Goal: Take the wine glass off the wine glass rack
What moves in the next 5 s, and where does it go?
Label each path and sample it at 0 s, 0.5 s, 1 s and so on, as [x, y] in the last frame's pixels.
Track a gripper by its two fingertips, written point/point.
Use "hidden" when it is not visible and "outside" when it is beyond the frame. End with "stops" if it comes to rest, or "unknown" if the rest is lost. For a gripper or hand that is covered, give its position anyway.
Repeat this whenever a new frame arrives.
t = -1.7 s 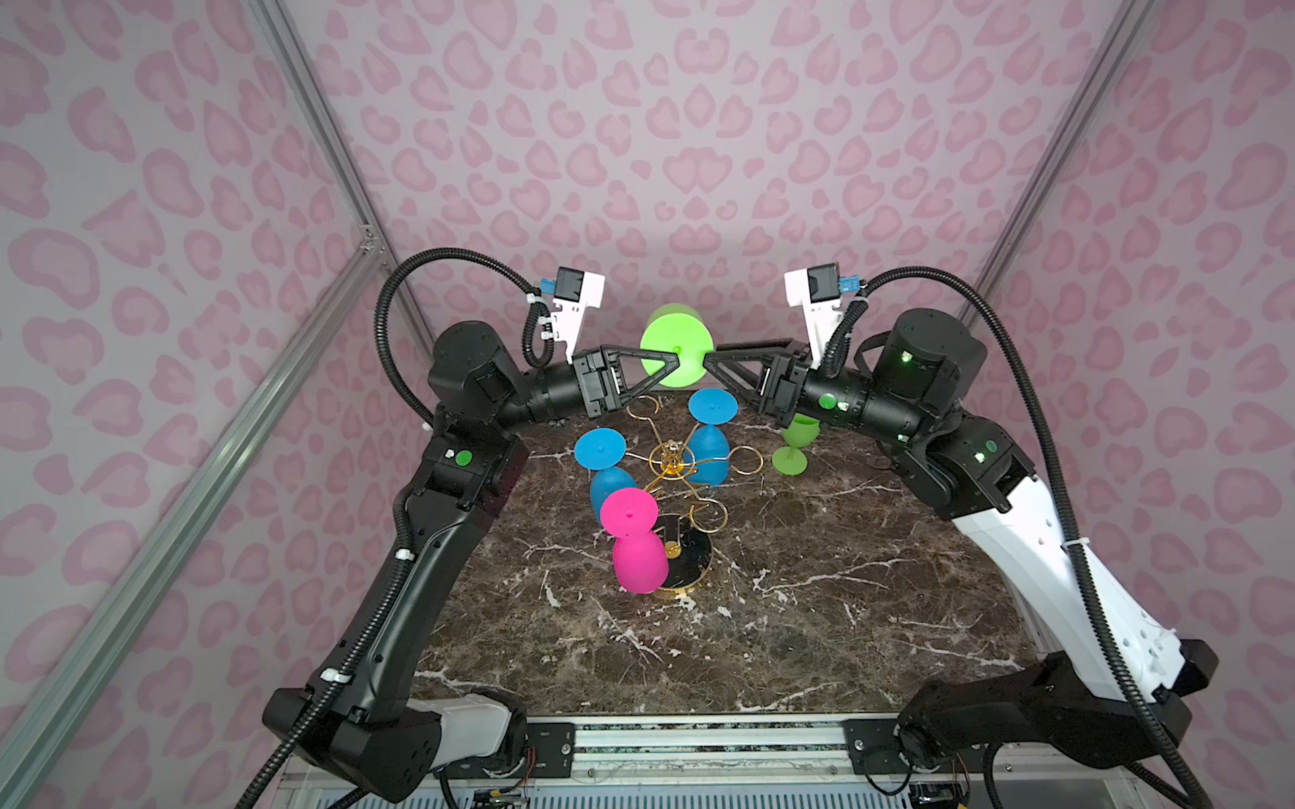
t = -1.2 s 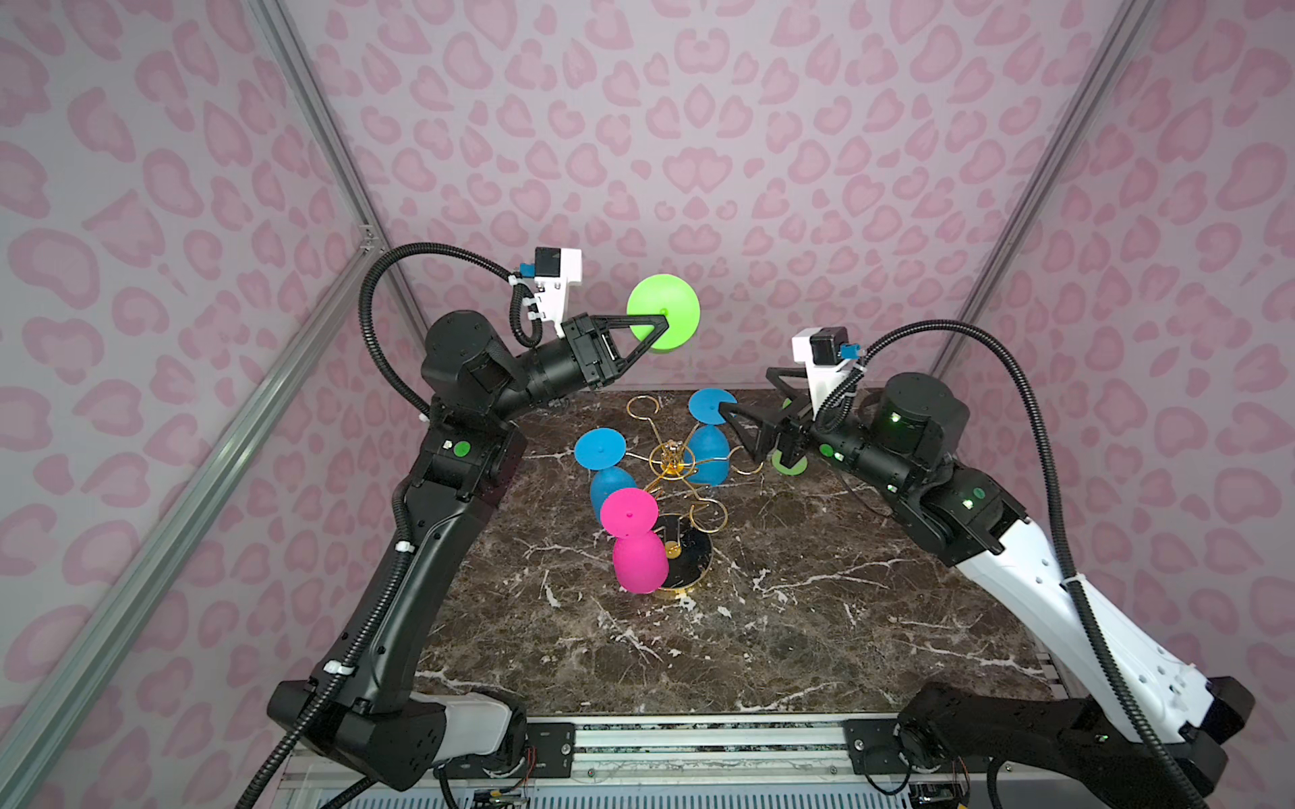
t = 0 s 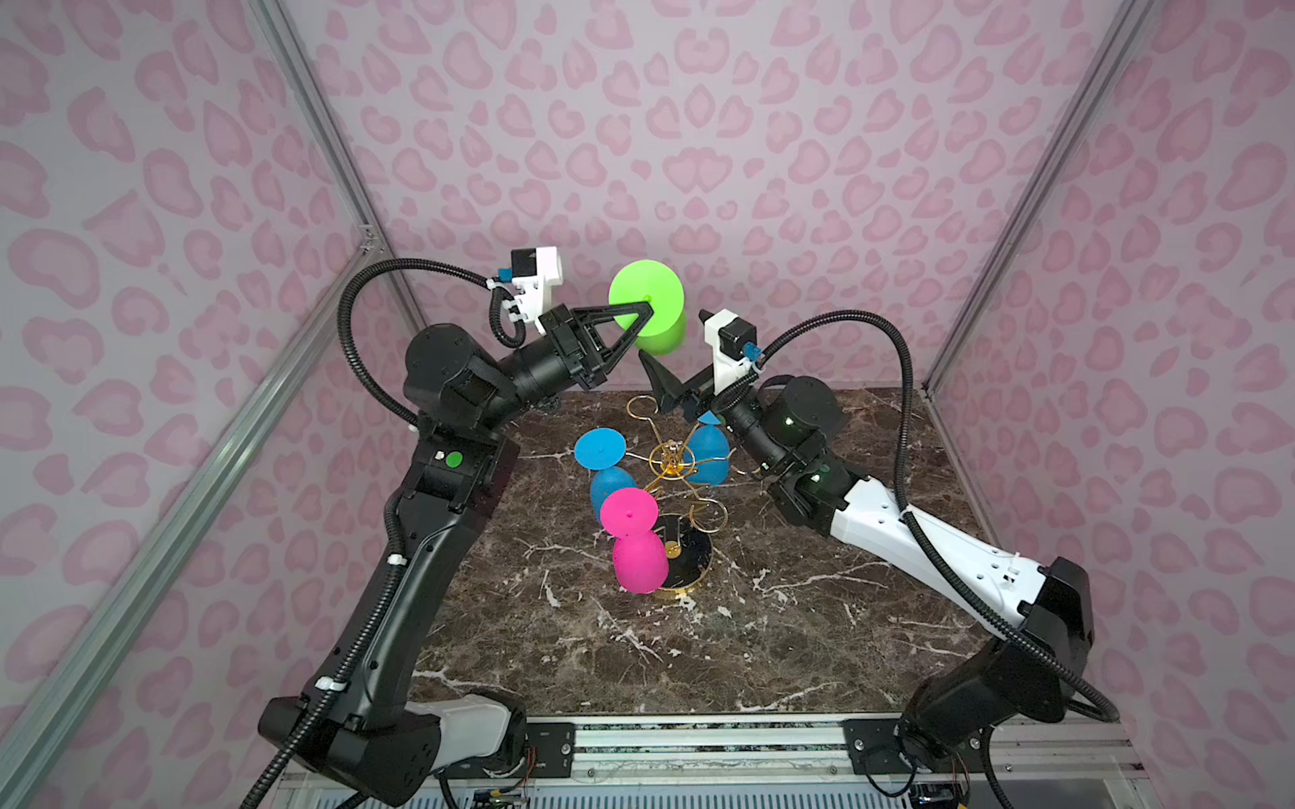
green wine glass: [652, 311] [651, 314] [650, 316] [655, 317] [682, 311] [709, 306] [767, 322] [761, 363] [721, 402] [701, 412] [692, 420]
robot's left gripper: [650, 310]/[650, 309] [648, 311]/[647, 310] [646, 312]/[646, 310] [647, 311]/[647, 309] [648, 312]/[648, 310] [640, 317]/[634, 296] [592, 332]/[612, 335] [604, 319]/[639, 356] [637, 336]/[661, 378] [647, 342]/[666, 379] [652, 349]/[666, 377]
robot's right gripper: [642, 352]/[699, 315] [626, 339]/[685, 301] [621, 334]/[680, 299] [623, 334]/[679, 299] [629, 338]/[678, 307] [656, 334]/[703, 308] [744, 347]/[791, 324] [733, 412]/[772, 387] [700, 430]/[733, 406] [680, 439]/[711, 415] [670, 449]/[700, 425]

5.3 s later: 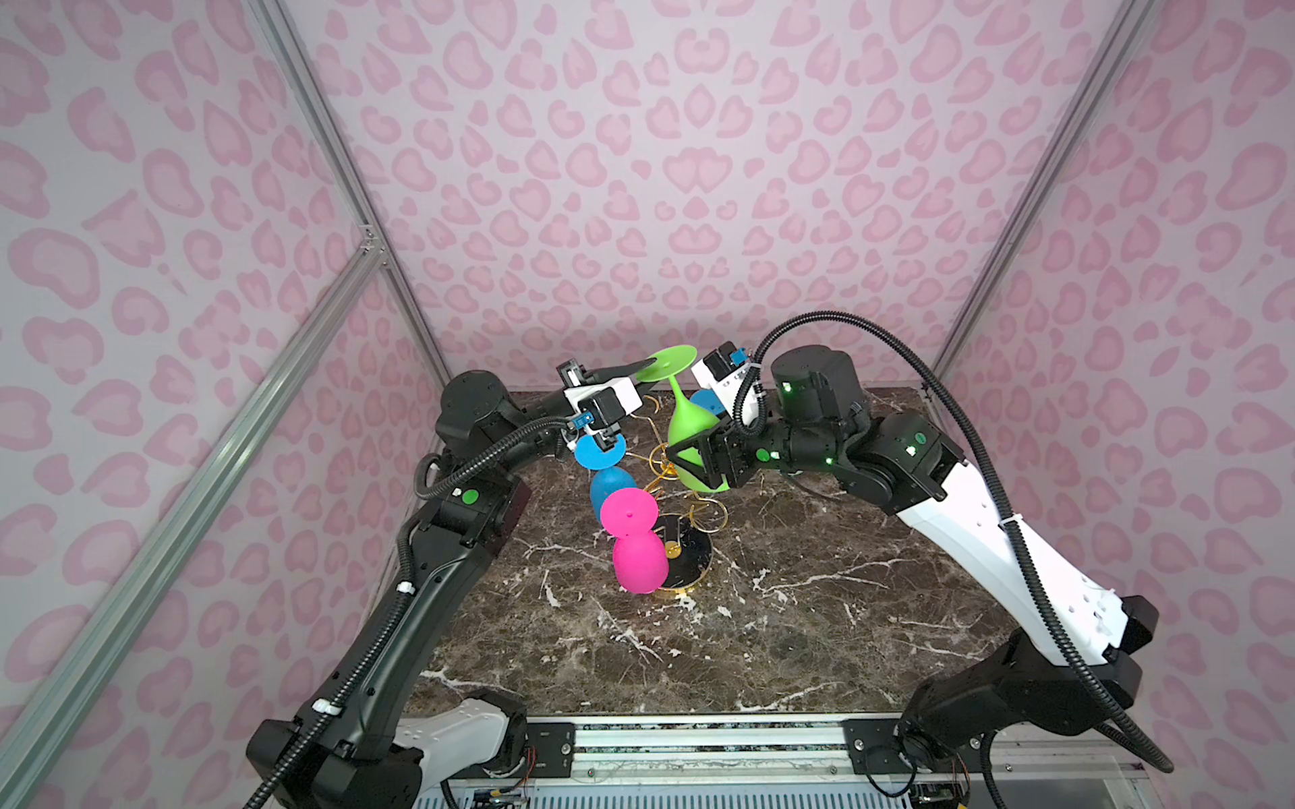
green wine glass: [690, 425] [692, 427] [702, 421] [698, 398] [690, 381] [688, 382] [687, 383] [685, 381] [711, 373] [795, 397] [879, 474]
robot's left gripper: [656, 361]/[663, 376] [654, 363]/[657, 368] [652, 360]/[654, 364] [633, 350]/[635, 353] [618, 345]/[621, 347] [615, 353]/[618, 355] [614, 355]/[617, 357] [614, 356]/[617, 358] [604, 347]/[624, 362] [553, 342]/[615, 373] [508, 362]/[577, 380]
robot's right gripper: [669, 454]/[698, 430] [669, 452]/[699, 429] [687, 447]/[724, 417] [758, 430]/[788, 403] [778, 435]/[800, 419] [756, 412]/[772, 402] [728, 392]/[739, 387] [717, 391]/[719, 390] [730, 377]/[731, 376] [865, 381]/[867, 381] [910, 485]/[913, 485]

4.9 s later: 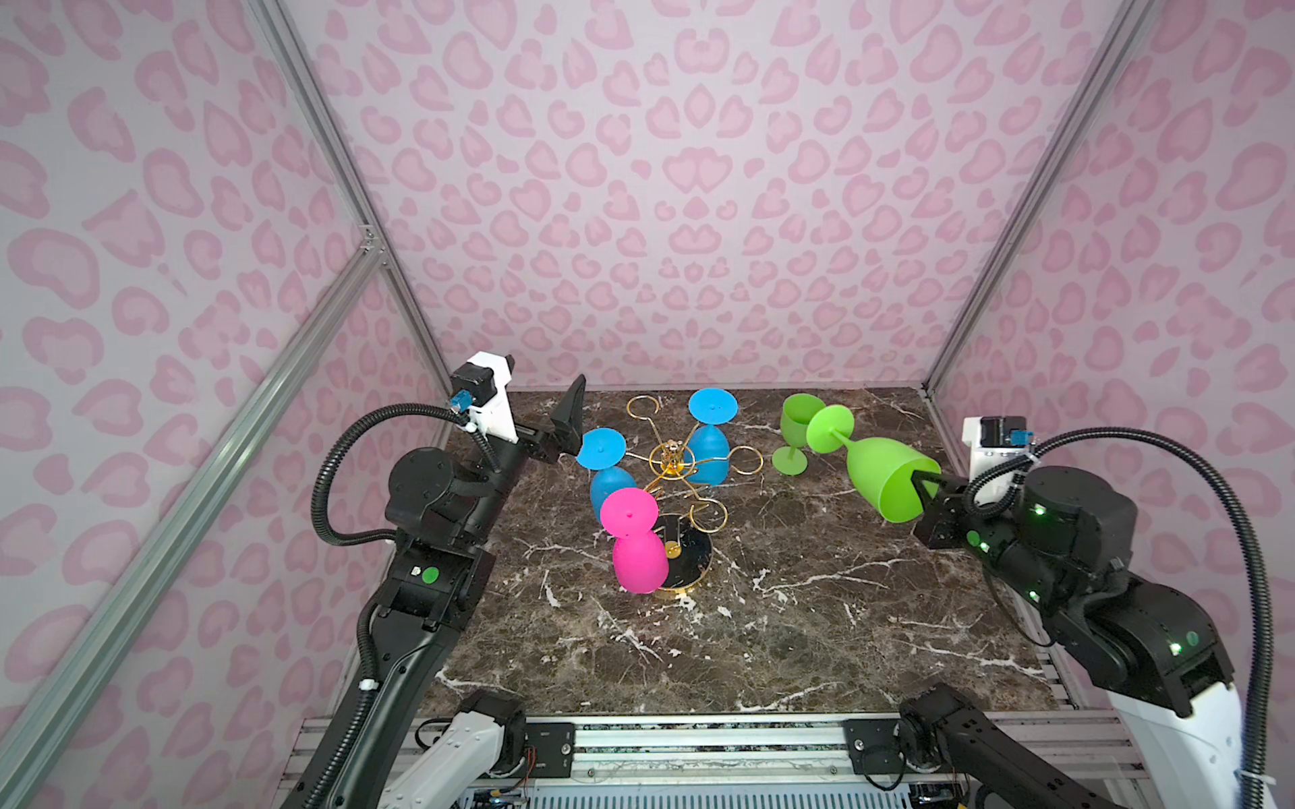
green wine glass: [878, 467] [880, 491] [868, 466] [856, 442] [849, 432] stops
robot's left gripper: [514, 358]/[582, 377] [484, 372]/[558, 391] [469, 383]/[546, 400] [457, 391]/[535, 405] [458, 392]/[534, 404] [456, 392]/[533, 404] [456, 392]/[533, 403] [454, 395]/[531, 406] [450, 423]/[512, 415] [495, 536]/[529, 525] [584, 549]/[599, 536]
robot's right gripper: [913, 471]/[916, 471] [916, 496]/[918, 496] [896, 460]/[899, 460] [883, 434]/[885, 433] [875, 425]/[877, 425] [871, 426]/[873, 426] [867, 415]/[880, 416] [872, 394]/[891, 397] [849, 401]/[873, 405] [823, 427]/[864, 429] [800, 442]/[839, 439]

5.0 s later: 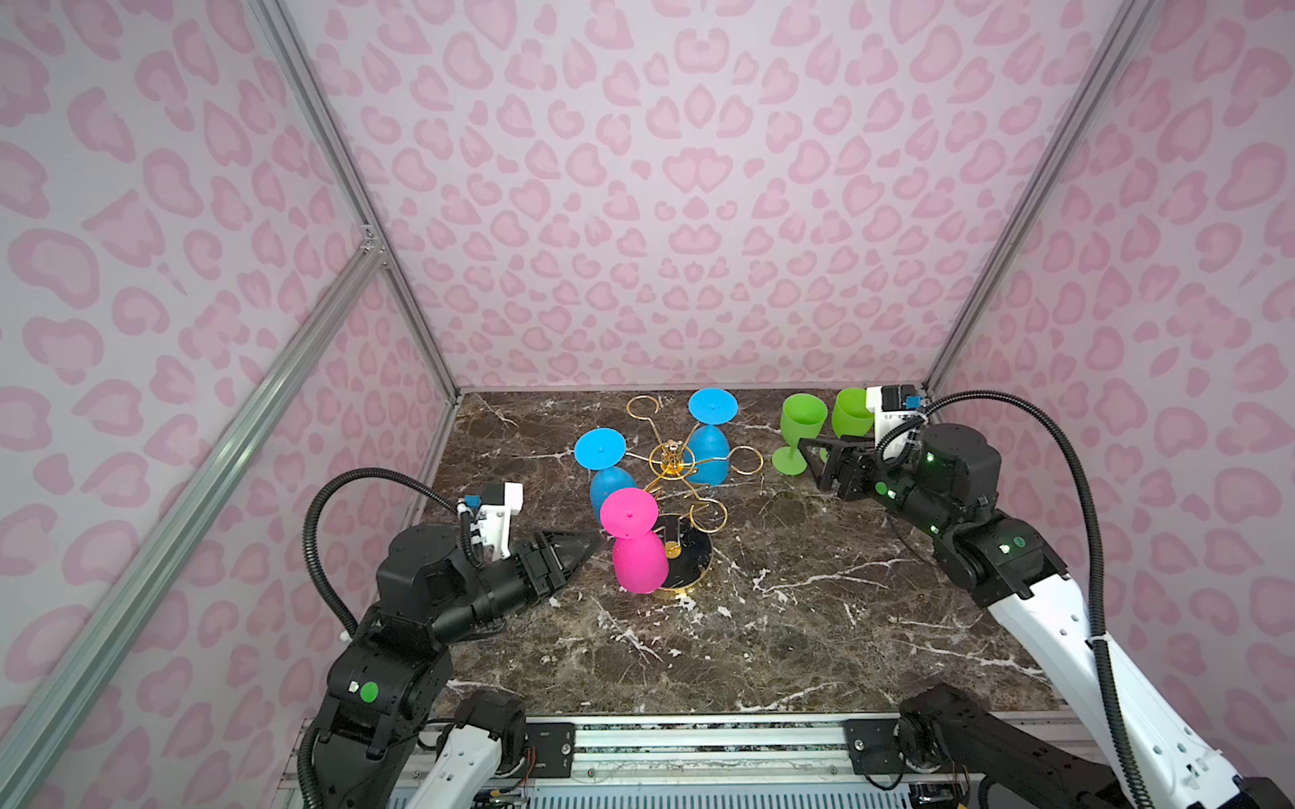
pink wine glass: [635, 542] [635, 542] [635, 542] [635, 542] [633, 542] [626, 534] [622, 528] [623, 525] stops
robot's left gripper: [584, 549]/[599, 536] [609, 537]/[620, 524] [612, 536]/[620, 525] [613, 530]/[619, 523] [613, 528]/[617, 523] [610, 523]/[613, 521] [609, 521]/[610, 520] [609, 514]/[609, 512] [612, 505]/[613, 504] [614, 499]/[615, 497] [616, 492]/[617, 491]

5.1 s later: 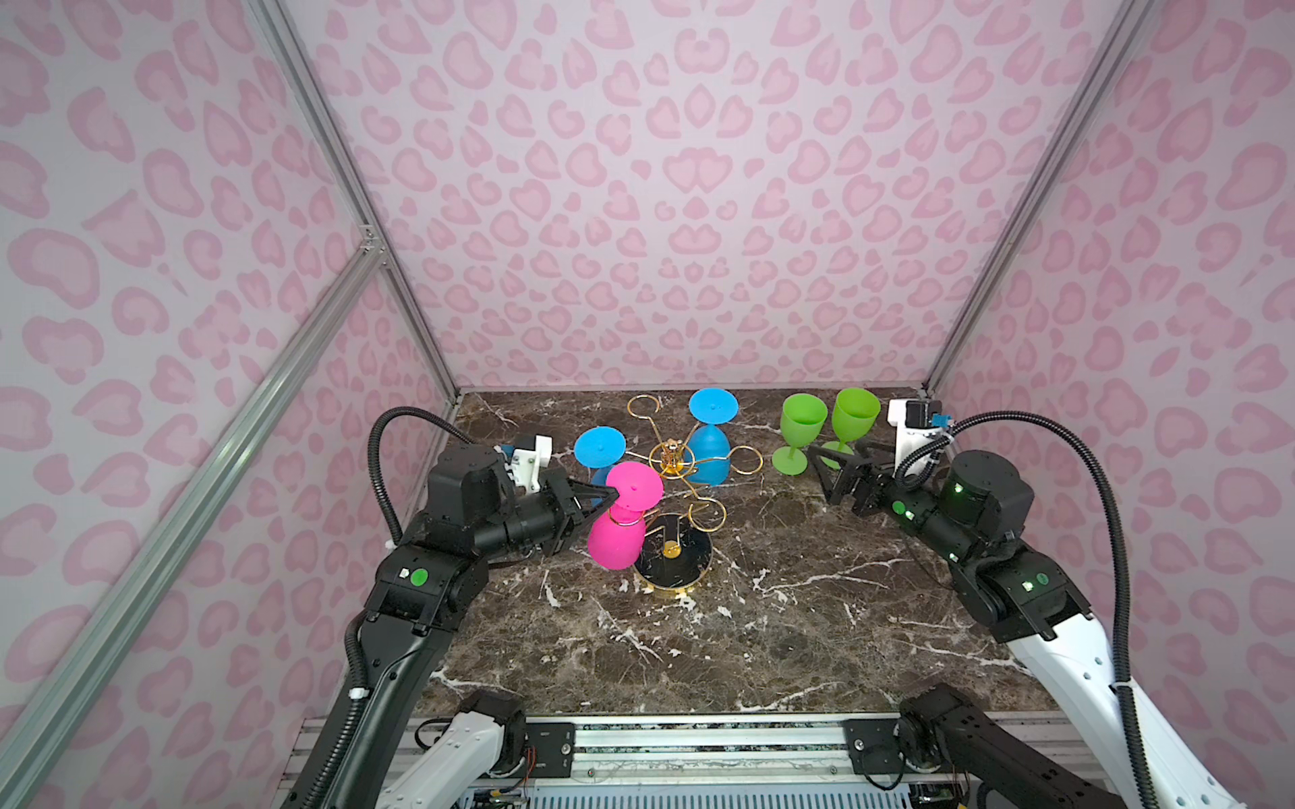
pink wine glass: [623, 516] [621, 516] [612, 514] [605, 515] [600, 515] [596, 513] [593, 511] [595, 508] stops
robot's left gripper: [615, 494]/[616, 492] [613, 493]/[614, 491] [603, 493]/[604, 491] [594, 497]/[595, 495] [581, 503]/[582, 502] [578, 503]/[578, 501] [582, 490]/[582, 488] [588, 488]/[589, 486] [598, 488]/[599, 486] [601, 479]/[601, 478] [600, 473]/[601, 471]
robot's right gripper: [809, 449]/[855, 443] [811, 451]/[857, 445] [814, 451]/[861, 445] [816, 451]/[863, 445] [817, 452]/[863, 446] [817, 452]/[863, 446] [817, 452]/[864, 446] [821, 451]/[868, 446] [826, 453]/[873, 447] [829, 454]/[877, 448] [835, 453]/[883, 448]

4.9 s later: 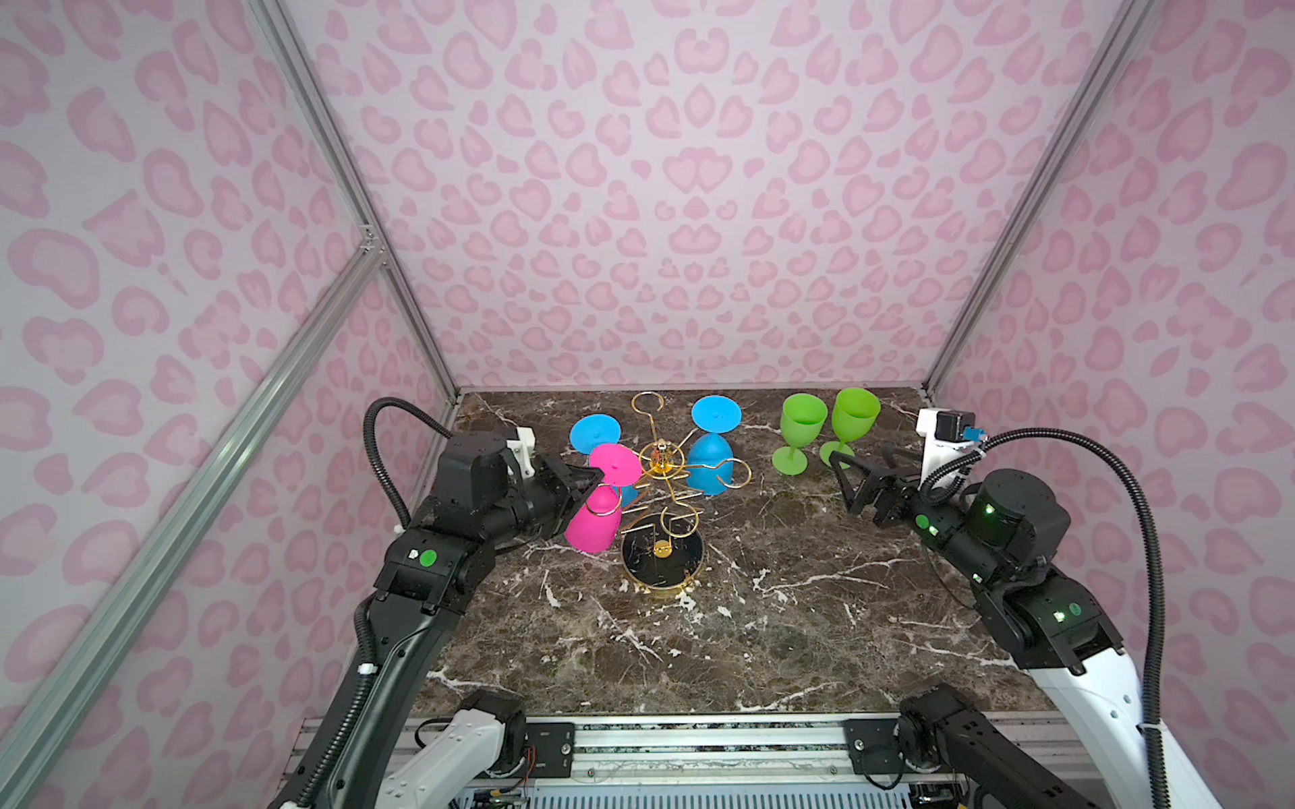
pink wine glass: [601, 500] [599, 500] [593, 504] [580, 509] [572, 532] [576, 555] [594, 569] [614, 573] [629, 557] [643, 503] [654, 438]
robot's left gripper: [601, 474]/[602, 473] [595, 475]/[595, 474] [585, 483]/[586, 481] [572, 491]/[572, 489] [561, 517]/[561, 516] [562, 543]/[562, 541] [574, 565]/[574, 564] [591, 570]/[591, 569] [597, 555]/[597, 554] [602, 507]/[602, 506] [617, 424]/[617, 422]
robot's right gripper: [833, 454]/[881, 448] [835, 453]/[884, 448] [836, 453]/[884, 448] [838, 453]/[886, 448] [837, 453]/[885, 447] [834, 451]/[882, 446] [837, 449]/[884, 443] [838, 449]/[886, 444] [844, 445]/[893, 436] [836, 434]/[884, 421] [787, 462]/[825, 418]

